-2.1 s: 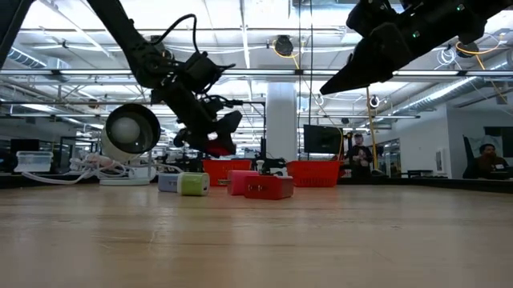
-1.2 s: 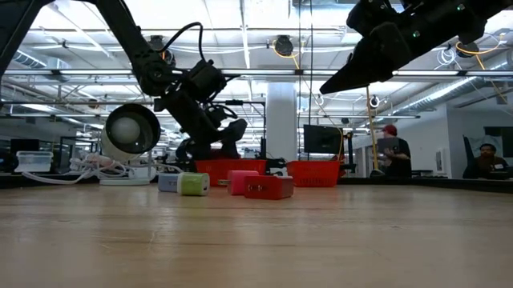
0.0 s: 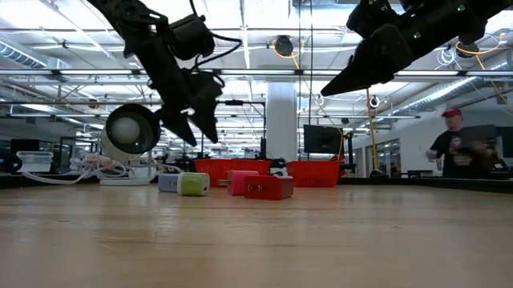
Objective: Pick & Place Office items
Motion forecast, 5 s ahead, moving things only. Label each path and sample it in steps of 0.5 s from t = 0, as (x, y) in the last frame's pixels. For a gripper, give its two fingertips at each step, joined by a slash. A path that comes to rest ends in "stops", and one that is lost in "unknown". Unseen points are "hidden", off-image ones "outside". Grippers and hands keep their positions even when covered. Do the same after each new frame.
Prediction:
large red charger: (269, 187) (269, 187) (269, 187) (269, 187) (269, 187) (269, 187) (269, 187) (268, 187) (267, 188) (255, 188) (255, 188)
robot's left gripper: (197, 144)/(217, 142) (204, 163)/(227, 166) (235, 145)/(258, 137) (227, 171)/(252, 166) (252, 159)/(276, 151) (249, 114)/(268, 105) (211, 74)/(225, 60) (192, 68)/(204, 51) (194, 80)/(207, 66) stops
robot's right gripper: (326, 89)/(325, 91) (325, 88)/(324, 89) (325, 88)/(324, 90) (325, 87)/(324, 88) (324, 86)/(323, 88) (325, 85)/(324, 87) (316, 80)/(313, 85) (303, 153)/(295, 155) (301, 175)/(291, 180) (310, 177)/(293, 176) (293, 179)/(283, 180)

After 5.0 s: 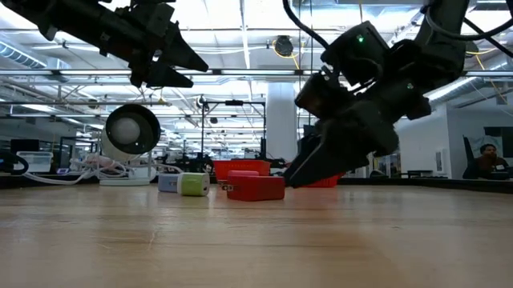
large red charger: (255, 188) (242, 189) (242, 189) (242, 189) (243, 189) (241, 189) (240, 183) (244, 152) (253, 143) (262, 133) (258, 110)
robot's left gripper: (195, 82)/(209, 68) (195, 82)/(209, 68) (195, 82)/(209, 68) (195, 82)/(209, 68) (195, 82)/(209, 68) (195, 82)/(209, 67) (195, 82)/(209, 67) (195, 82)/(209, 67) (195, 82)/(209, 67) (195, 83)/(209, 66) (213, 99)/(226, 66)
robot's right gripper: (293, 179)/(283, 180) (303, 166)/(282, 172) (269, 153)/(259, 152) (265, 187)/(254, 180) (263, 196)/(254, 190) (260, 193)/(253, 188) (259, 191)/(253, 187) (260, 154)/(253, 154) (278, 137)/(272, 137) (284, 137)/(279, 136) (269, 112)/(269, 105)

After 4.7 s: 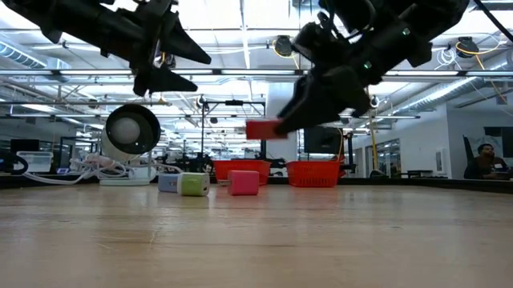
large red charger: (265, 130) (255, 100) (250, 86) (249, 83) stops
robot's left gripper: (199, 86)/(212, 61) (231, 93)/(242, 56) (237, 100)/(248, 62) (250, 91)/(257, 49) (250, 91)/(257, 47) (250, 87)/(255, 57) (251, 82)/(254, 64) (250, 85)/(255, 62) (251, 83)/(254, 66) stops
robot's right gripper: (281, 132)/(277, 128) (267, 107)/(268, 98) (260, 90)/(263, 80) stops

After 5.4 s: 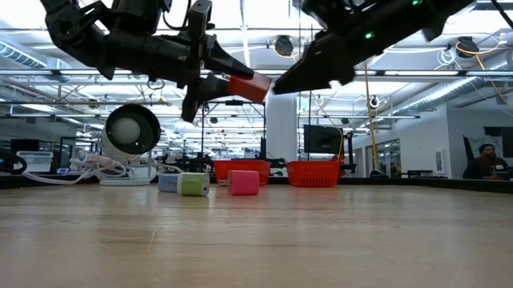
large red charger: (249, 86) (241, 101) (231, 107) (233, 129) (243, 154) hidden hidden hidden hidden hidden hidden
robot's left gripper: (250, 86)/(254, 73) (241, 117)/(248, 110) (227, 99)/(234, 95) (237, 128)/(245, 124) (244, 154)/(252, 151) (251, 158)/(258, 155) (248, 158)/(263, 151) (256, 156)/(272, 145) (257, 155)/(273, 145) (245, 133)/(259, 122) (243, 84)/(252, 70)
robot's right gripper: (273, 89)/(276, 83) (309, 66)/(311, 66) (313, 72)/(316, 72) (310, 66)/(314, 67) (310, 66)/(314, 67) (310, 66)/(314, 67) (310, 66)/(314, 67) (310, 67)/(314, 67) (310, 67)/(314, 67) (311, 68)/(315, 69) (313, 64)/(313, 73)

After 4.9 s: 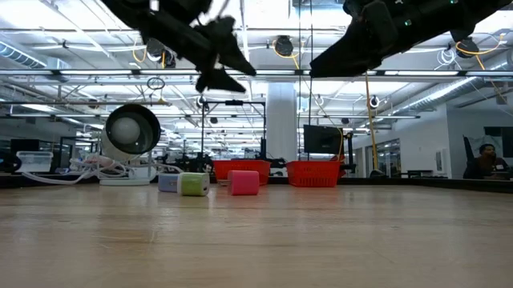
pink charger: (243, 182) (243, 182) (243, 182) (243, 181) (237, 181) (229, 181) (228, 181) (228, 181) (229, 181) (232, 181) (237, 133)
robot's left gripper: (246, 91)/(256, 76) (212, 81)/(217, 65) (214, 102)/(218, 83) (239, 153)/(242, 149) (233, 166)/(239, 169) (231, 166)/(240, 168) (224, 160)/(234, 164) (221, 170)/(230, 174) (224, 181)/(233, 187) (228, 182)/(232, 185) (235, 138)/(242, 138)
robot's right gripper: (313, 63)/(312, 71) (320, 63)/(317, 74) (312, 74)/(309, 81) (307, 65)/(304, 71) stops

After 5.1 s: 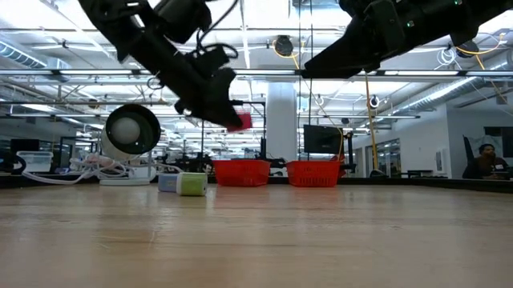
pink charger: (238, 122) (234, 102) (233, 127) (231, 153) (231, 161) (233, 163) hidden hidden hidden hidden hidden
robot's left gripper: (234, 126)/(241, 125) (230, 104)/(239, 102) (227, 123)/(237, 121) (228, 153)/(238, 151) (231, 160)/(242, 158) (234, 161)/(245, 159) (235, 161)/(248, 159) (235, 147)/(249, 144) (218, 139)/(230, 138) (226, 120)/(232, 119) (173, 147)/(176, 150)

